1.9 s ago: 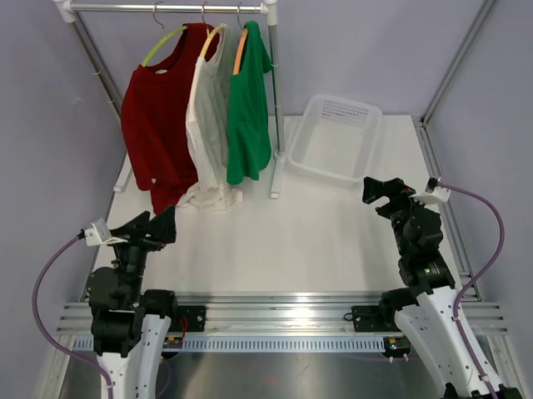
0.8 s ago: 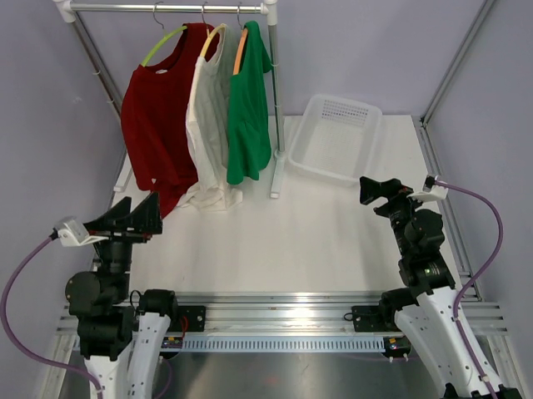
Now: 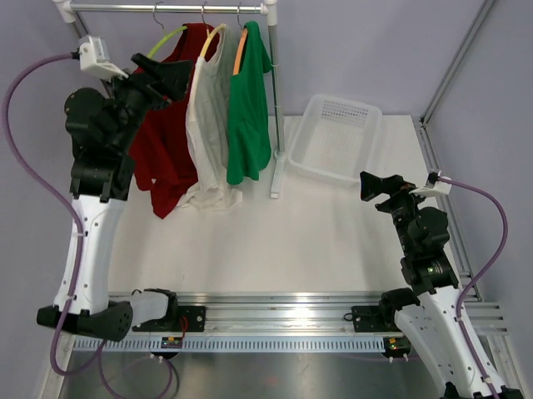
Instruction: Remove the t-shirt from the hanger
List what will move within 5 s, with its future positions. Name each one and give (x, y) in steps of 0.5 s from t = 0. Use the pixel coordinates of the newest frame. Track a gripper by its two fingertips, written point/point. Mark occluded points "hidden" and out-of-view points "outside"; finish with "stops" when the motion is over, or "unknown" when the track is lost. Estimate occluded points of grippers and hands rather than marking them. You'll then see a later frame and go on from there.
white shirt: (212, 127) (212, 127) (216, 128) (217, 128) (218, 128) (218, 128) (213, 127) (205, 125) (196, 130) (192, 134) (192, 135)
lime green hanger: (167, 39) (167, 39) (167, 39) (167, 39) (167, 39) (167, 39) (160, 40) (149, 41) (138, 42) stops
pale yellow hanger: (212, 38) (212, 38) (212, 38) (213, 38) (213, 38) (213, 38) (199, 39) (173, 40) (160, 40) stops
robot's left gripper: (164, 69)/(189, 61) (202, 39)/(228, 30) (219, 33)/(245, 27) (214, 33)/(246, 28) (207, 39)/(238, 33) (200, 41)/(225, 36) (196, 46)/(207, 43) (174, 46)/(177, 45) (142, 59)/(164, 49) (135, 57)/(169, 43) (133, 78)/(168, 66)
robot's right gripper: (363, 172)/(387, 179) (363, 168)/(386, 175) (365, 165)/(389, 173) (365, 164)/(390, 172) (365, 164)/(390, 172) (365, 164)/(390, 172) (364, 164)/(389, 172) (362, 164)/(387, 172) (360, 164)/(384, 171) (359, 157)/(383, 164) (362, 152)/(387, 160)

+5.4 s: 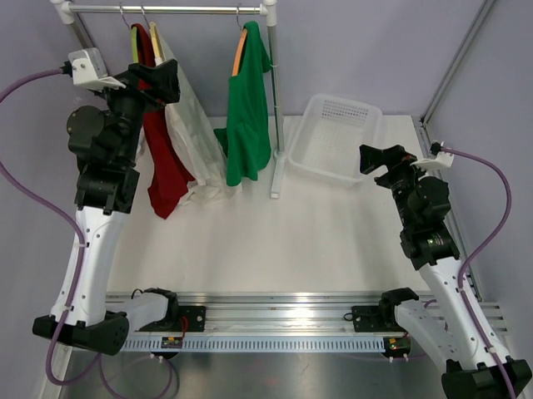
green t-shirt: (247, 112) (247, 112) (247, 112) (247, 112) (247, 112) (246, 112) (245, 112) (244, 112) (238, 109) (233, 107) (231, 116)
orange hanger: (242, 49) (242, 49) (242, 49) (242, 49) (242, 49) (241, 49) (239, 48) (235, 46) (227, 41) (219, 37) (217, 50)
robot's left gripper: (139, 67)/(173, 59) (186, 56)/(218, 53) (204, 39)/(236, 35) (217, 44)/(247, 43) (227, 43)/(254, 45) (230, 43)/(248, 45) (234, 46)/(241, 46) (232, 45)/(234, 46) (223, 38)/(225, 38) (216, 35)/(218, 35) (213, 43)/(215, 43)
robot's right gripper: (363, 146)/(387, 155) (358, 140)/(380, 150) (355, 138)/(377, 146) stops

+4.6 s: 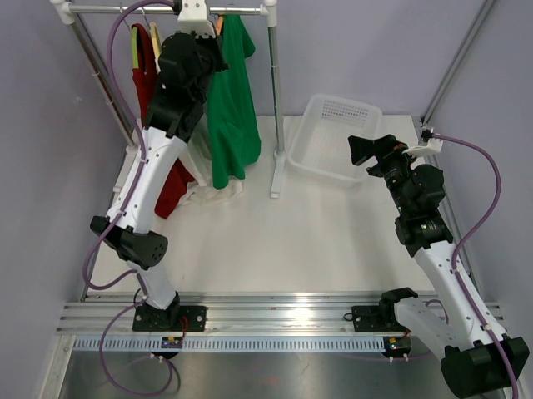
green t-shirt: (232, 107) (231, 119) (227, 138) (223, 171) (222, 192) (221, 200) (221, 203) (222, 203) (224, 204) (226, 207) (233, 215)
orange hanger: (219, 37) (217, 54) (213, 79) (212, 127) (214, 157) (215, 162) (216, 165) (218, 167) (223, 172) (226, 175) (227, 177)
white shirt: (192, 135) (191, 134) (189, 131) (187, 125) stops
robot's left gripper: (215, 37)/(217, 37) (212, 47)/(214, 47) (214, 83)/(216, 83) (209, 125)/(211, 125) (213, 158)/(214, 159) (212, 163)/(214, 164) (214, 166)/(216, 166) (217, 168)/(218, 169) (221, 172)/(223, 173) (224, 178)/(226, 179) (222, 171)/(231, 177)
robot's right gripper: (352, 137)/(373, 144) (351, 137)/(373, 144) (347, 139)/(368, 146) (318, 148)/(336, 148) (275, 165)/(293, 144) (269, 157)/(288, 132) (265, 160)/(281, 130) (256, 158)/(265, 126) (254, 167)/(253, 137) (255, 164)/(255, 163) (256, 169)/(256, 167)

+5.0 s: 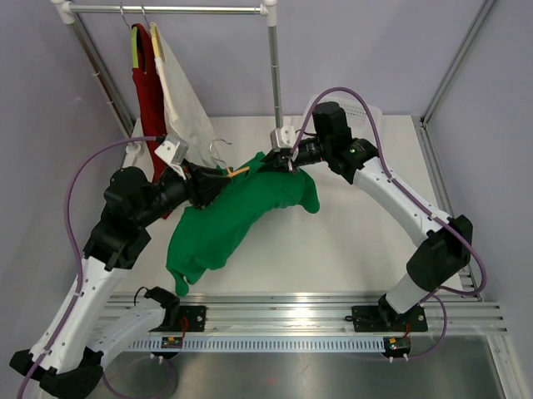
robot's left gripper: (223, 172)/(230, 177) (215, 163)/(235, 178) (205, 159)/(231, 178) (212, 158)/(237, 176) (221, 162)/(244, 176) (229, 167)/(235, 170) (232, 166)/(233, 167) stops
robot's right gripper: (256, 168)/(256, 167) (258, 172)/(258, 171) (261, 175)/(261, 174) (261, 176)/(261, 175) (257, 177)/(257, 176) (258, 169)/(258, 168) (258, 169)/(258, 168) (258, 169)/(258, 168) (258, 168)/(258, 167) (257, 167)/(257, 166) (253, 183)/(255, 161)

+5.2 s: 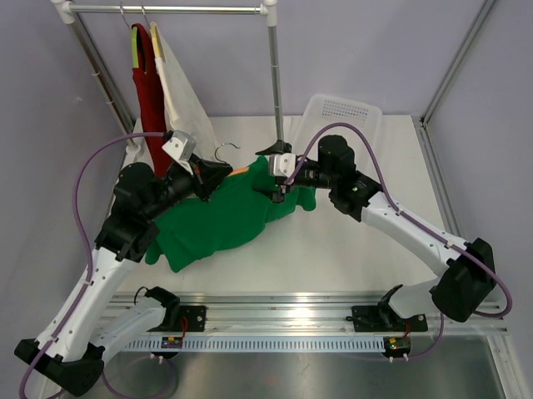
green t-shirt: (223, 214) (222, 214) (224, 212) (226, 210) (226, 209) (226, 209) (229, 203) (236, 190) (240, 182) (239, 190) (237, 194)
orange hanger: (223, 177) (222, 174) (221, 173) (220, 171) (219, 170) (220, 171) (221, 167) (224, 160) (228, 157) (231, 160) (231, 161)
robot's left gripper: (231, 166)/(232, 166) (229, 162)/(229, 163) (227, 159)/(227, 159) (227, 160)/(227, 160) (226, 160)/(226, 160) (227, 160)/(227, 160) (226, 156)/(226, 156) (228, 149)/(228, 149) (231, 144)/(231, 144) (235, 150)/(235, 150) (233, 152)/(234, 152)
robot's right gripper: (253, 188)/(256, 155) (251, 194)/(254, 158) (229, 213)/(230, 178) (214, 220)/(215, 185) (207, 220)/(208, 186) (204, 202)/(204, 202) (212, 187)/(212, 187) (238, 157)/(238, 157) (259, 137)/(259, 137) (250, 161)/(270, 136) (256, 168)/(278, 144)

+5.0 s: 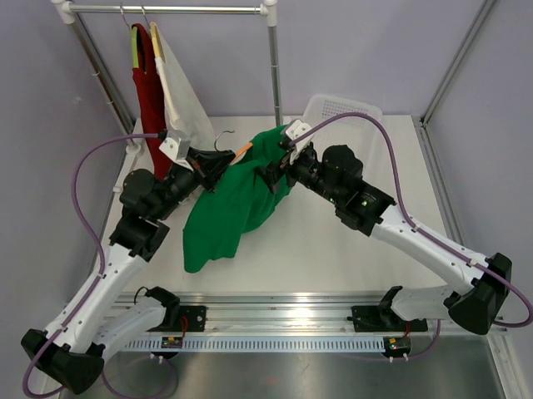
green t-shirt: (237, 195) (236, 185) (233, 189) (238, 190) (247, 185) (247, 185) (247, 186) (249, 188) (252, 188) (252, 192) (247, 199)
orange hanger: (231, 161) (231, 152) (230, 154) (231, 157) (236, 158) (235, 160) (234, 161) (236, 164) (237, 166) (239, 170) (236, 175)
robot's left gripper: (233, 152)/(234, 152) (234, 142)/(234, 142) (233, 145)/(233, 145) (232, 149)/(232, 149) (230, 153)/(230, 153) (226, 158)/(226, 158) (224, 161)/(224, 161) (225, 166)/(225, 166) (228, 168)/(228, 168) (228, 175)/(228, 175) (223, 183)/(223, 183)
robot's right gripper: (256, 168)/(278, 144) (254, 190)/(272, 163) (254, 156)/(279, 136) (270, 134)/(271, 133) (298, 125)/(298, 125) (304, 128)/(305, 127) (307, 126)/(311, 125) (304, 127)/(309, 126) (304, 125)/(308, 124) (306, 126)/(311, 124) (299, 129)/(304, 128)

